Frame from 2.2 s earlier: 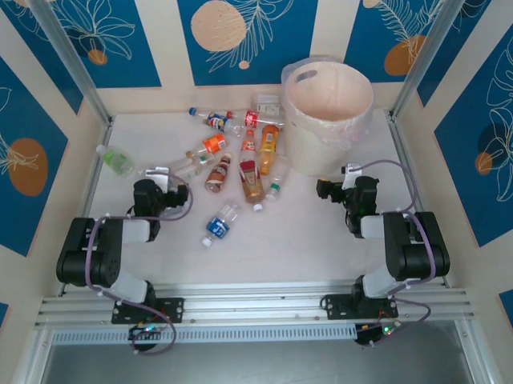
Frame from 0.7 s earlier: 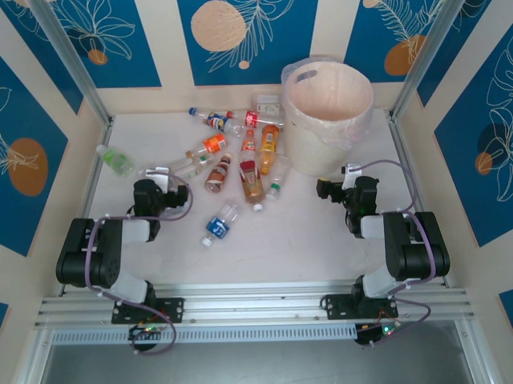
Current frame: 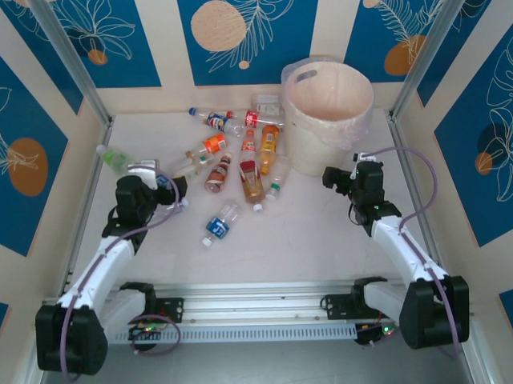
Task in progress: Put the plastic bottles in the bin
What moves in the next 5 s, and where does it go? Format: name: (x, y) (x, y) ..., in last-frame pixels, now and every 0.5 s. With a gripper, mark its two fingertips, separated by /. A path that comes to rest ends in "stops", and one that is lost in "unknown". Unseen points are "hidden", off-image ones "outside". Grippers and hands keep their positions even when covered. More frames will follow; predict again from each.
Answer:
clear bottle with blue label: (221, 223) (221, 223) (221, 223) (221, 223) (221, 211) (231, 191) (237, 181) (239, 180) (240, 179) (280, 121) (314, 66)
robot's left gripper: (153, 177)/(181, 177) (185, 209)/(212, 215) (207, 220)/(231, 234) (209, 220)/(227, 229) (211, 215)/(225, 222) (221, 195)/(234, 203) (229, 187)/(242, 197) (230, 183)/(243, 193) (226, 178)/(248, 196) (215, 172)/(241, 190) (205, 172)/(233, 186)
robot's right gripper: (331, 170)/(359, 176) (328, 188)/(356, 198) (322, 190)/(350, 200) (316, 189)/(344, 199) (308, 187)/(335, 197) (261, 168)/(283, 170) (233, 169)/(255, 166) (229, 169)/(247, 167) (233, 168)/(243, 167) (273, 108)/(287, 106) (316, 46)/(334, 47)

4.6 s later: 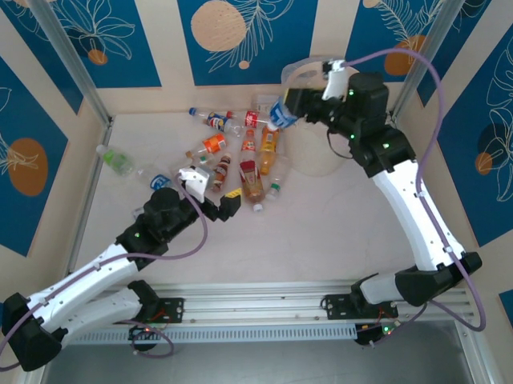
clear bottle with blue label: (289, 106) (320, 56) hidden hidden hidden hidden hidden hidden hidden hidden hidden
robot's left gripper: (213, 172)/(240, 189) (203, 173)/(232, 186) (193, 174)/(224, 184) (190, 176)/(220, 186) (188, 178)/(219, 188) (179, 178)/(211, 183) (158, 180)/(189, 177) (155, 181)/(184, 179) (151, 190)/(181, 189) (150, 204)/(179, 207) (154, 191)/(176, 209)
robot's right gripper: (287, 92)/(302, 91) (317, 43)/(335, 44) (289, 58)/(306, 54) (297, 76)/(313, 72) (314, 88)/(340, 87) (308, 91)/(339, 89) (300, 82)/(334, 78) (281, 90)/(316, 84) (266, 140)/(299, 131) (273, 151)/(306, 146) (279, 151)/(313, 147)

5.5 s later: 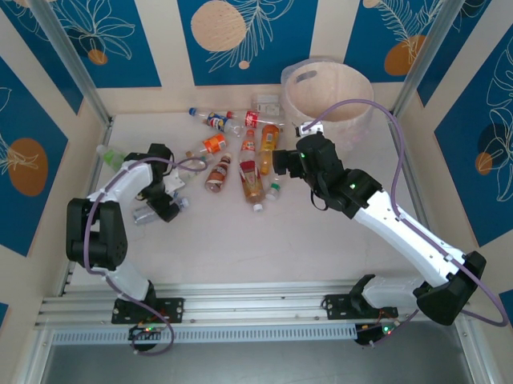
clear unlabeled bottle: (160, 210) (160, 212) (162, 212) (177, 203) (206, 185) (234, 168) (243, 164) (244, 167) (243, 168) (249, 149) (257, 124)
robot's left gripper: (148, 199)/(166, 217) (150, 207)/(167, 222) (156, 211)/(166, 221) (171, 187)/(182, 195) (215, 164)/(226, 173) (238, 163)/(246, 174) (252, 164)/(254, 177) (252, 167)/(253, 181) (248, 160)/(252, 181) (219, 142)/(237, 169) (174, 135)/(205, 150)
robot's right gripper: (281, 152)/(315, 147) (281, 155)/(314, 150) (282, 156)/(315, 151) (283, 158)/(317, 154) (285, 155)/(316, 154) (258, 151)/(275, 147) (246, 152)/(254, 143) (240, 154)/(247, 143) (238, 152)/(244, 144) (246, 141)/(255, 134) (249, 119)/(260, 114)

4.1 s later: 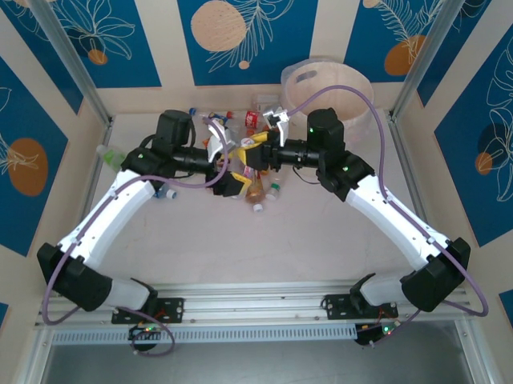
clear unlabeled bottle: (242, 168) (250, 144) (259, 119) (267, 95) (306, 77) (313, 70) (314, 67) (312, 68) (307, 73) hidden hidden
robot's left gripper: (245, 155)/(251, 183) (208, 139)/(230, 164) (169, 135)/(201, 149) (161, 144)/(194, 153) (161, 144)/(194, 153) (161, 143)/(194, 152) (161, 144)/(193, 152) (161, 143)/(194, 151) (158, 147)/(190, 154) stops
robot's right gripper: (239, 151)/(245, 143) (248, 139)/(258, 132) (249, 114)/(260, 109) (262, 77)/(276, 73) (302, 59)/(317, 57) (308, 45)/(323, 43) (310, 42)/(325, 39) (300, 45)/(315, 41) (297, 59)/(311, 56) (304, 78)/(317, 76) (296, 85)/(324, 81)

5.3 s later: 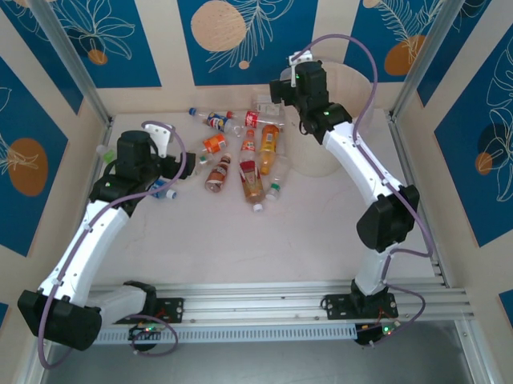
clear bottle with blue label: (157, 181) (157, 181) (157, 181) (156, 183) (154, 185) (154, 184) (155, 183) (160, 171) (179, 156) (213, 147) (226, 146)
robot's left gripper: (157, 148)/(189, 155) (158, 154)/(189, 156) (131, 197)/(156, 182) (136, 195)/(157, 177) (143, 192)/(160, 176) (147, 189)/(159, 178) (148, 188)/(160, 178) (139, 169)/(152, 159) (173, 155)/(188, 151) (207, 141)/(220, 147) (231, 141)/(240, 154)
robot's right gripper: (279, 82)/(312, 76) (276, 93)/(310, 87) (278, 120)/(312, 114) (270, 133)/(303, 127) (269, 136)/(301, 129) (269, 136)/(301, 130) (269, 137)/(301, 132) (271, 140)/(303, 137) (286, 143)/(318, 144) (280, 140)/(304, 144) (240, 138)/(261, 135)

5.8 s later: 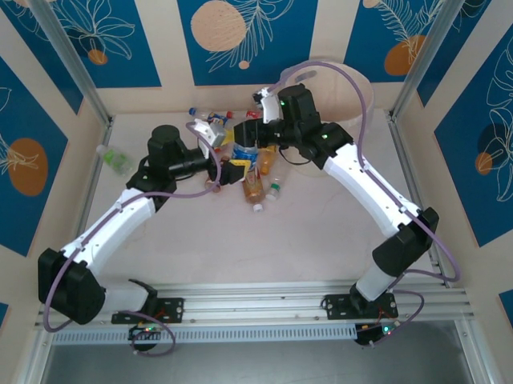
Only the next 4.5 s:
clear bottle with blue label: (246, 144) (296, 84) (304, 62) (310, 83) (315, 91) hidden hidden hidden hidden hidden
robot's left gripper: (235, 138)/(250, 162) (204, 129)/(229, 149) (195, 134)/(223, 148) (192, 137)/(220, 147) (183, 142)/(213, 147) (177, 143)/(208, 146) (172, 147)/(202, 148) (174, 160)/(204, 159) (171, 156)/(198, 161) (172, 154)/(194, 165)
robot's right gripper: (234, 132)/(246, 130) (287, 67)/(303, 66) (293, 49)/(309, 46) (301, 65)/(317, 63) (307, 80)/(327, 79) (303, 78)/(330, 76) (291, 69)/(324, 64) (289, 130)/(322, 126) (302, 150)/(335, 152) (303, 150)/(336, 152)

